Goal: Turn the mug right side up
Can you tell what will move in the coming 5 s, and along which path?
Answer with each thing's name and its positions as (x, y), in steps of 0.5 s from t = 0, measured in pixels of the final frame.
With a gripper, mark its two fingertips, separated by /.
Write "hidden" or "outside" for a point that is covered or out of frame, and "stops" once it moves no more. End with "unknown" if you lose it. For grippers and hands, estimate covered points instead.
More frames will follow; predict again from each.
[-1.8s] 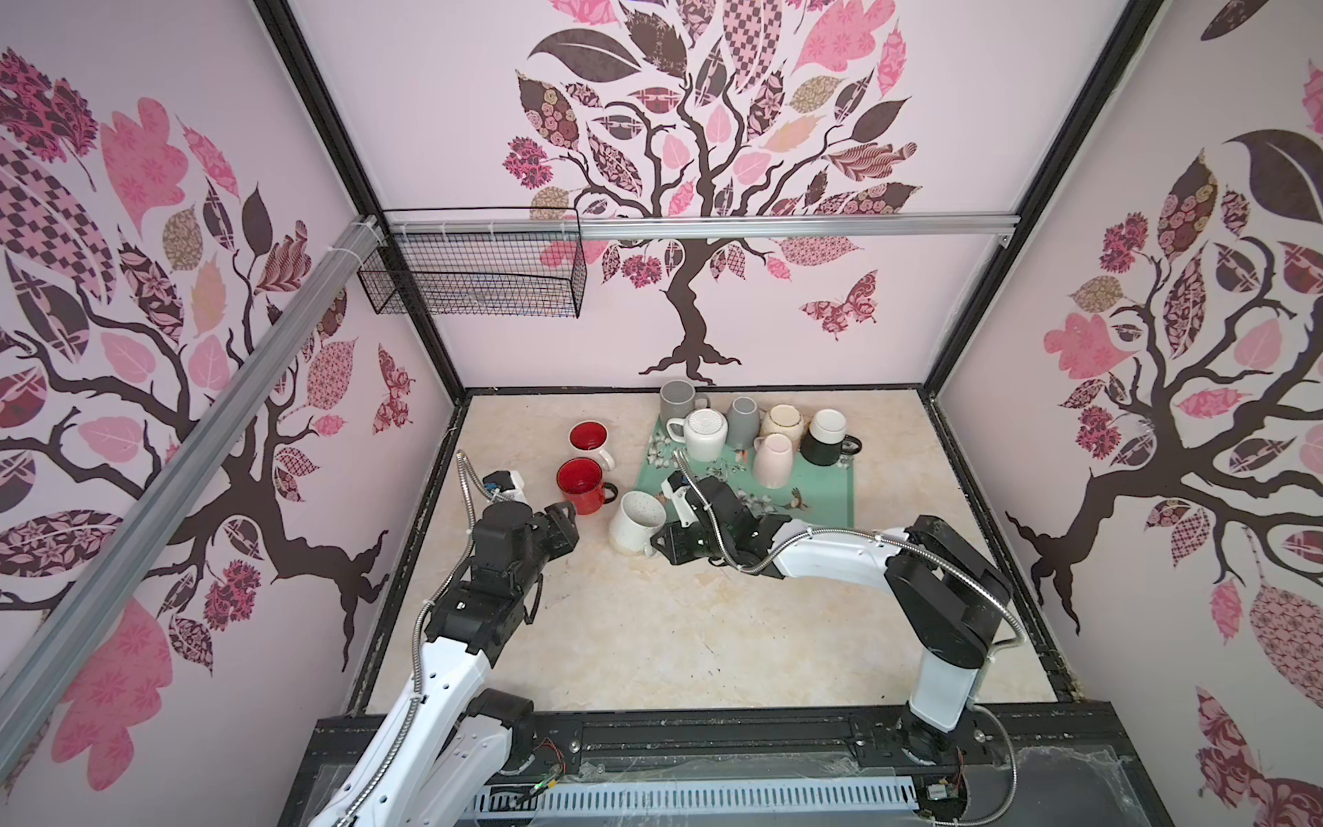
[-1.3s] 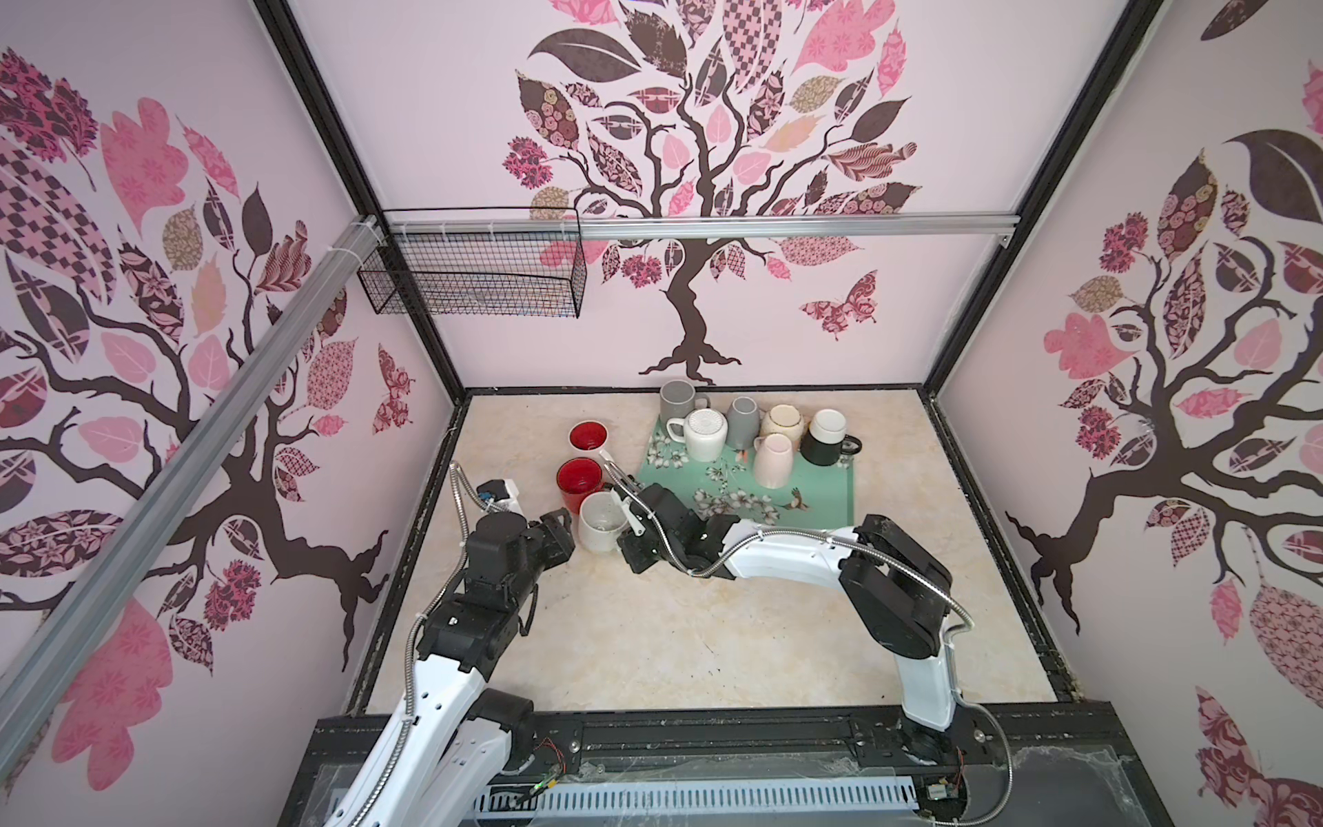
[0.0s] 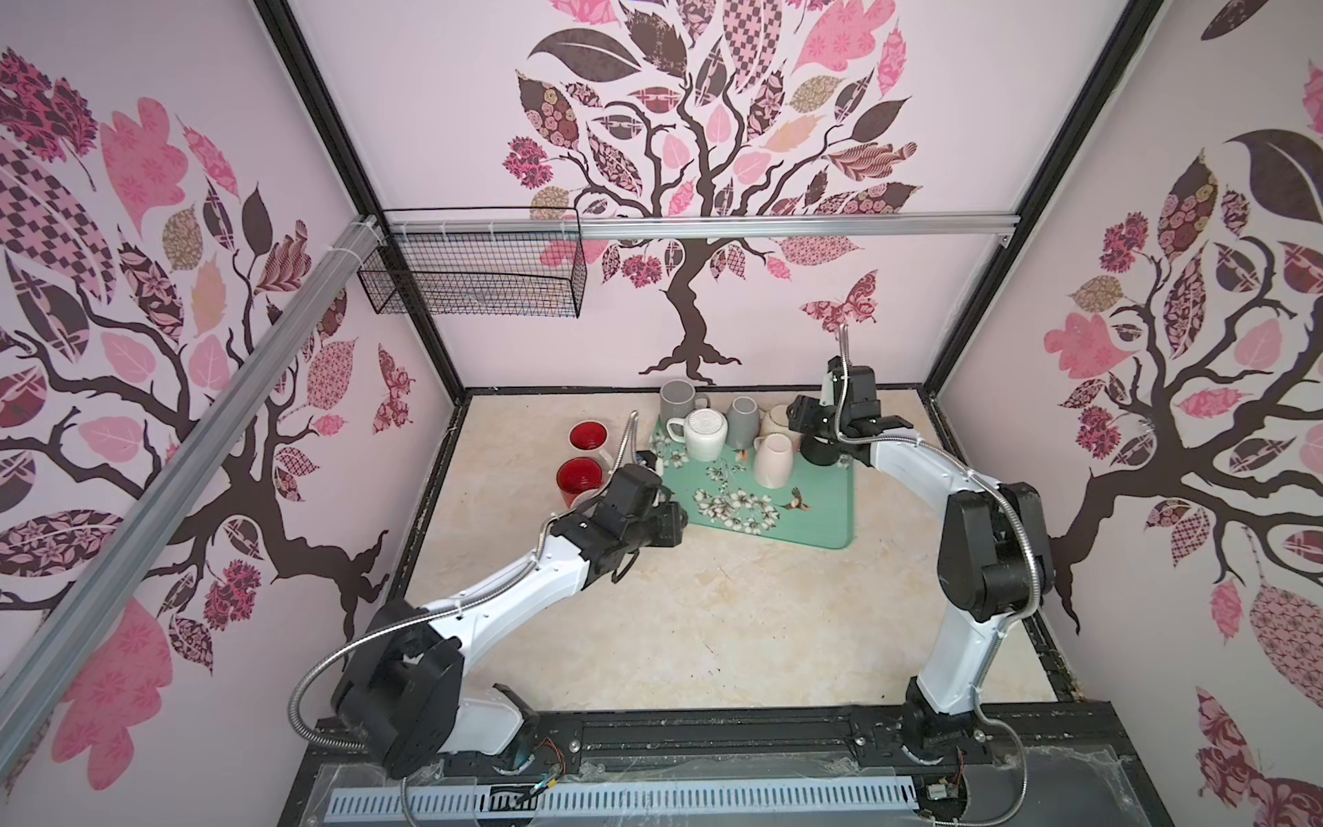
pale pink mug: (773, 459) (772, 469) (766, 485) (759, 500) (757, 498) (753, 498) (746, 494) (746, 494) (759, 499) (779, 509) (781, 511)
robot's left gripper: (662, 518)/(686, 518) (694, 527)/(717, 529) (698, 529)/(720, 532) (737, 541)/(755, 545) (756, 541)/(773, 542) (729, 517)/(746, 514) (703, 506)/(720, 502) (701, 496)/(717, 493) (716, 489)/(732, 486) (746, 512)/(762, 511) (719, 500)/(737, 502)
robot's right gripper: (786, 408)/(813, 413) (768, 430)/(786, 434) (764, 457)/(781, 464) (775, 423)/(790, 429) (759, 459)/(766, 461) (766, 479)/(772, 481) (776, 485)/(782, 487) (776, 468)/(792, 473) (771, 444)/(783, 448) (762, 466)/(772, 469) (782, 464)/(801, 468)

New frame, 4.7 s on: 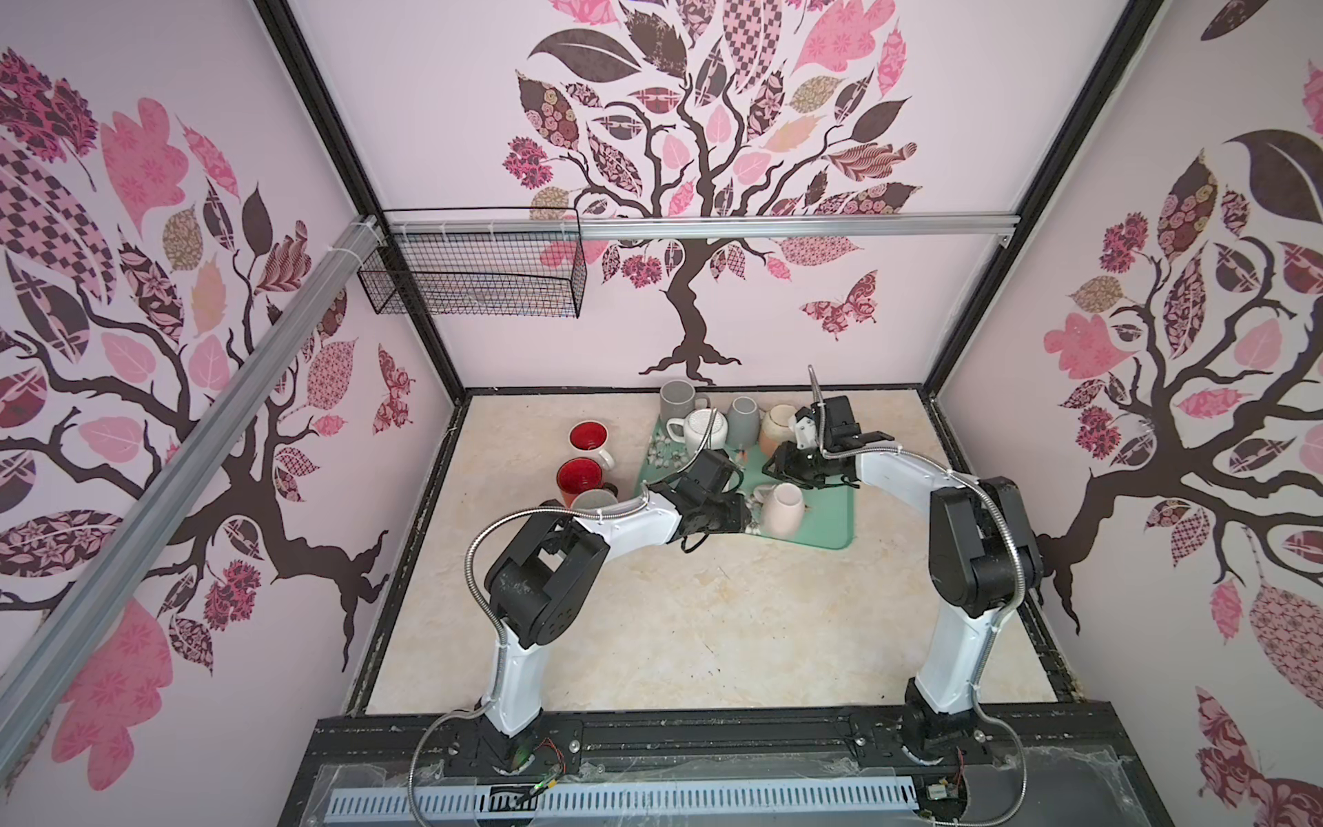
pale pink mug: (781, 511) (781, 511) (781, 511) (781, 511) (781, 511) (786, 511) (786, 511) (787, 509) (781, 500) (753, 484) (747, 481)
robot's left gripper: (734, 517)/(750, 517) (707, 485)/(726, 491) (744, 484)/(751, 512) (747, 480)/(745, 514) (761, 476)/(754, 511) (763, 503)/(757, 525) (757, 501)/(759, 525) (761, 504)/(769, 522) (769, 512)/(770, 515) (749, 511)/(750, 512) (742, 504)/(743, 505)
robot's right gripper: (762, 467)/(776, 471) (798, 468)/(817, 473) (808, 497)/(827, 502) (803, 534)/(821, 539) (798, 540)/(816, 545) (794, 540)/(812, 545) (792, 533)/(810, 538) (791, 531)/(808, 536) (791, 534)/(808, 539) (790, 520)/(807, 525) (789, 520)/(805, 526)

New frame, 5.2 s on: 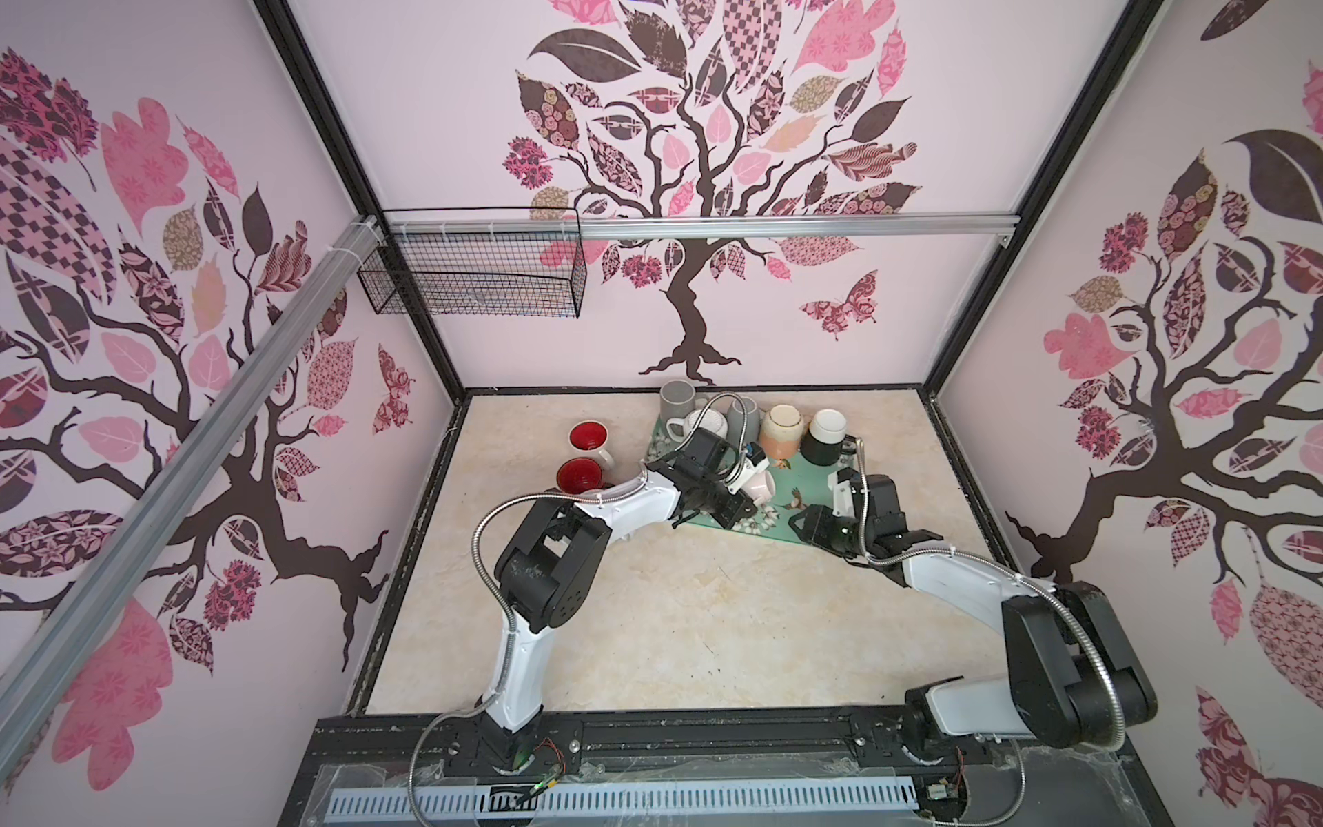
pale pink mug: (752, 484) (779, 486) (774, 480) (769, 474) (764, 469) (761, 468) (762, 469) (765, 471) stops
robot's left gripper: (752, 509)/(754, 510) (779, 503)/(781, 505) (752, 487)/(759, 492) (724, 481)/(736, 487) (716, 463)/(733, 472) (725, 462)/(737, 482) (736, 450)/(743, 474) (740, 469)/(743, 479) (745, 473)/(748, 480) stops
robot's right gripper: (790, 519)/(806, 525) (796, 487)/(815, 495) (791, 467)/(809, 475) (790, 470)/(807, 477) (786, 448)/(802, 455) (785, 483)/(801, 490) (784, 493)/(799, 500) (785, 500)/(800, 507) (787, 507)/(802, 515) stops

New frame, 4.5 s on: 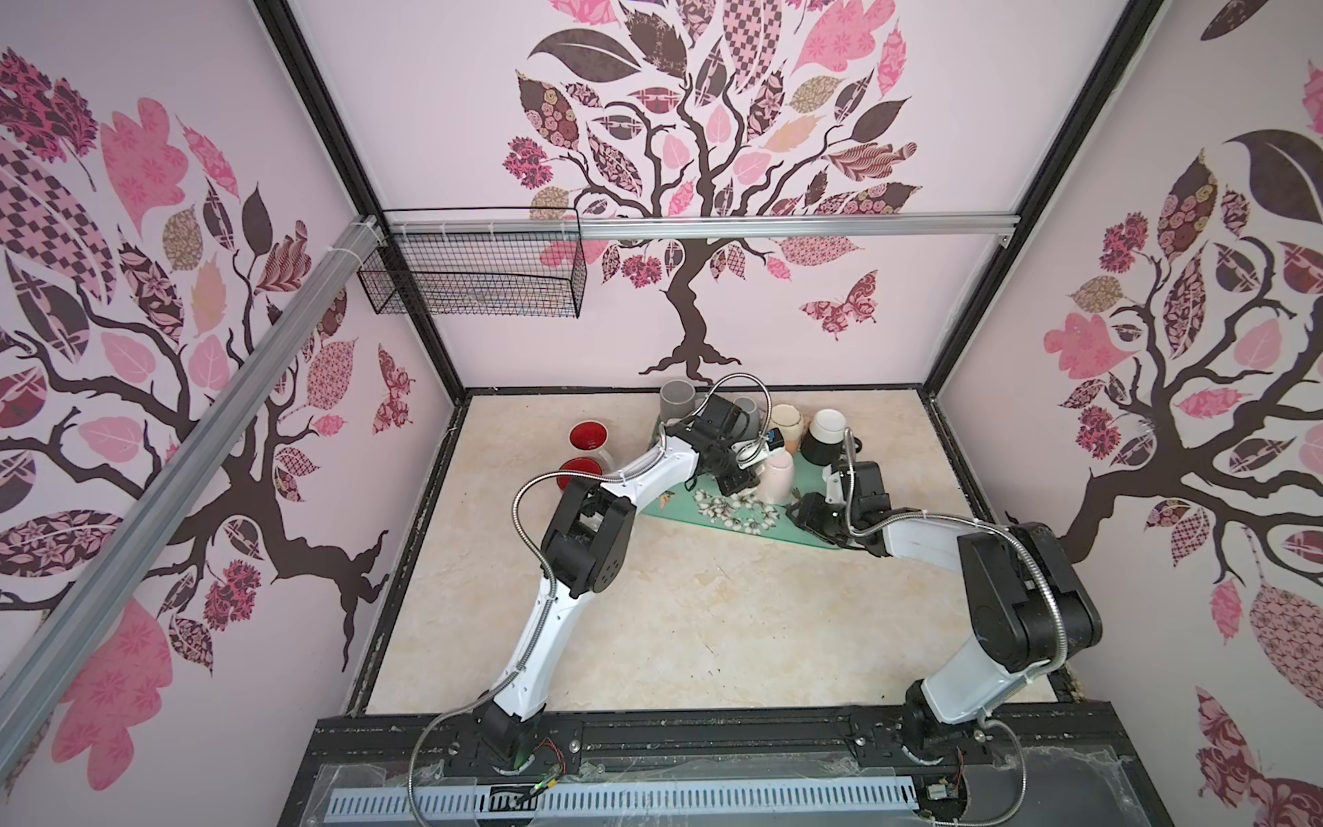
pale pink mug: (773, 478) (773, 478) (773, 478) (773, 478) (772, 476) (769, 458) (765, 426) (761, 393) stops
robot's left gripper: (752, 473)/(755, 481) (753, 467)/(756, 474) (750, 467)/(755, 477) (750, 472)/(754, 481) (752, 475)/(755, 480) (741, 465)/(745, 468) (742, 423)/(745, 424) (745, 409)/(747, 409) stops
robot's right gripper: (787, 509)/(802, 517) (788, 510)/(803, 518) (788, 508)/(803, 515) (788, 508)/(803, 515) (789, 509)/(805, 517) (792, 511)/(806, 521) (793, 476)/(797, 484) (787, 452)/(784, 456) (775, 433)/(771, 436) (769, 425)/(766, 429) (765, 422)/(763, 424)

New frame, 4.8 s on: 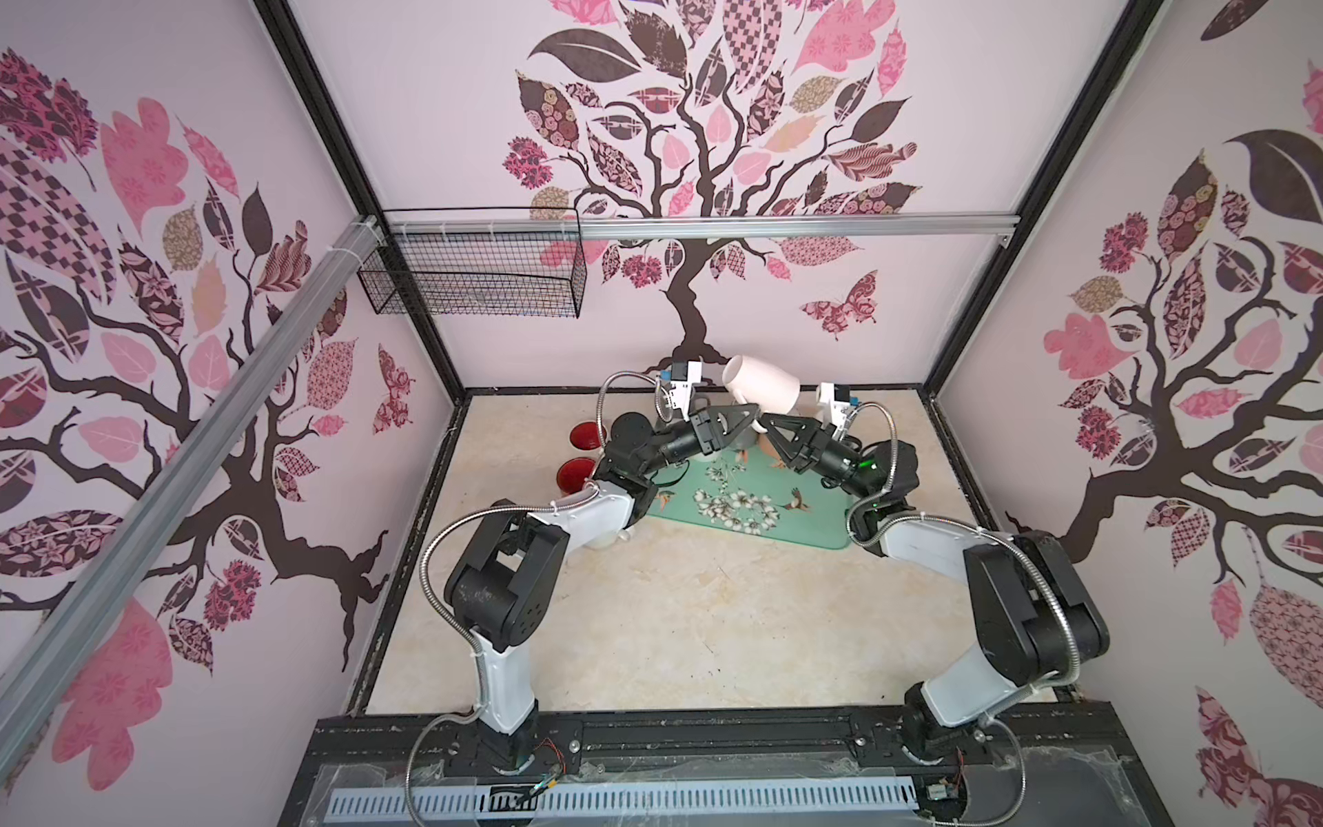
pale pink mug: (761, 387) (752, 396) (744, 405) (742, 416) (726, 498) (713, 546) (695, 535) (664, 535) (651, 552) (616, 562) (608, 558)
robot's left gripper: (756, 410)/(757, 410) (750, 416)/(751, 416) (733, 439)/(743, 437) (690, 469)/(705, 468) (639, 477)/(661, 478) (608, 481)/(636, 484) (579, 487)/(612, 492) (567, 493)/(603, 499) (565, 493)/(601, 498) (557, 493)/(595, 498) (548, 493)/(586, 497)
robot's right gripper: (766, 421)/(764, 423) (762, 425)/(760, 427) (754, 435)/(755, 436) (752, 445)/(753, 447) (737, 522)/(740, 523) (726, 565)/(731, 563) (705, 555)/(710, 550) (679, 550)/(684, 545) (669, 569)/(673, 562) (637, 575)/(641, 568) (622, 572)/(633, 550)

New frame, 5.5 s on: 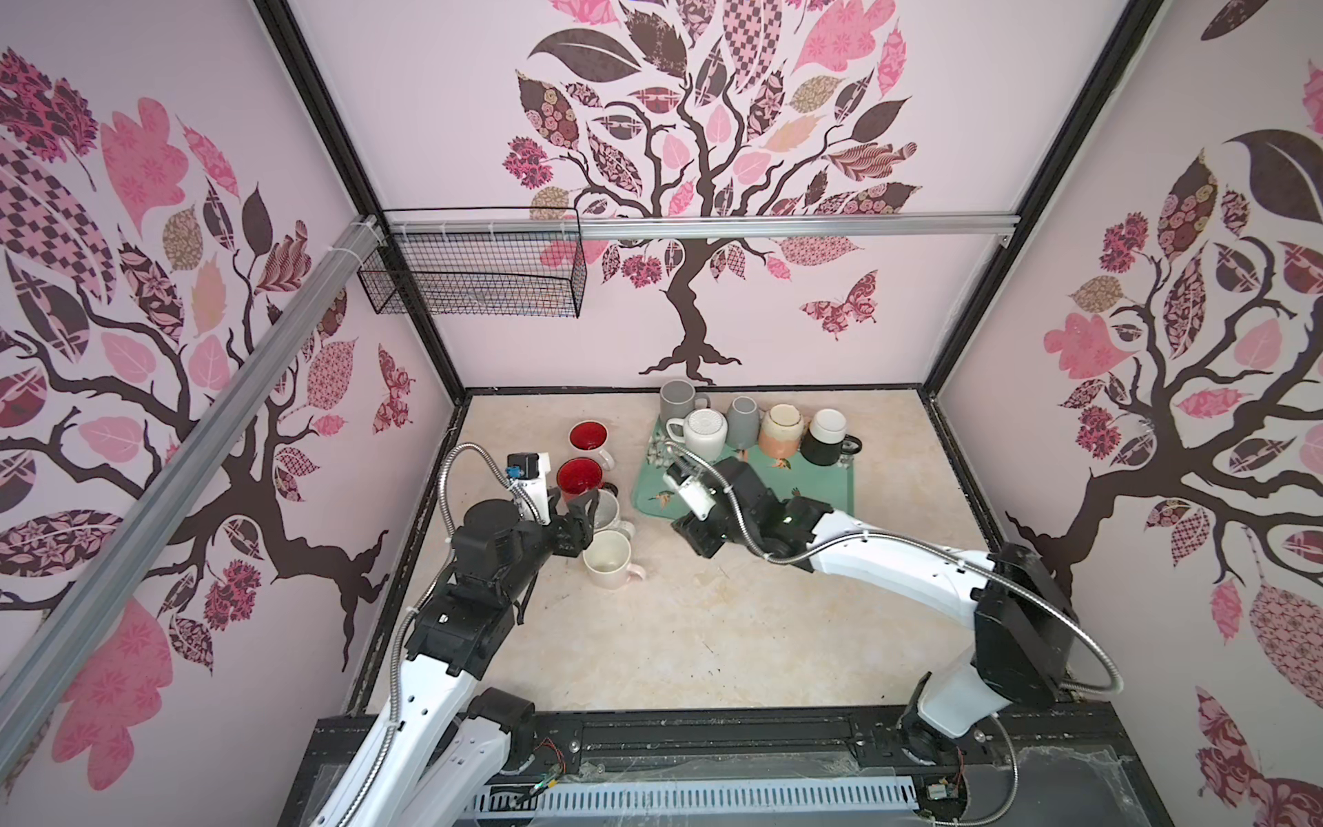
green floral tray: (746, 486) (746, 486) (749, 486) (784, 494) stops
ribbed white mug: (703, 434) (703, 434) (705, 435) (734, 445) (738, 445) (739, 445) (742, 446) (747, 450) stops
large grey mug: (680, 403) (680, 403) (682, 404) (707, 414) stops
small grey mug: (744, 422) (744, 422) (746, 422) (773, 428) stops
peach and cream mug: (781, 430) (781, 430) (783, 430) (811, 434) stops
black and white mug: (827, 438) (827, 438) (829, 438) (854, 438) stops
robot's left gripper: (565, 491)/(601, 495) (638, 476)/(669, 482) (664, 465)/(693, 472) (671, 460)/(692, 469) (691, 436)/(706, 450) (705, 425)/(721, 437) (712, 429)/(727, 440) (731, 456)/(745, 471) (709, 453)/(728, 464) (729, 457)/(739, 465) (727, 468)/(731, 470)
robot's right gripper: (674, 523)/(693, 503) (831, 479)/(858, 484) (852, 501)/(869, 506) (892, 500)/(908, 507) (868, 462)/(889, 471) (829, 452)/(848, 460) (826, 450)/(843, 457) (816, 457)/(833, 464) (799, 462)/(816, 468) (797, 465)/(813, 471) (797, 483)/(812, 491)

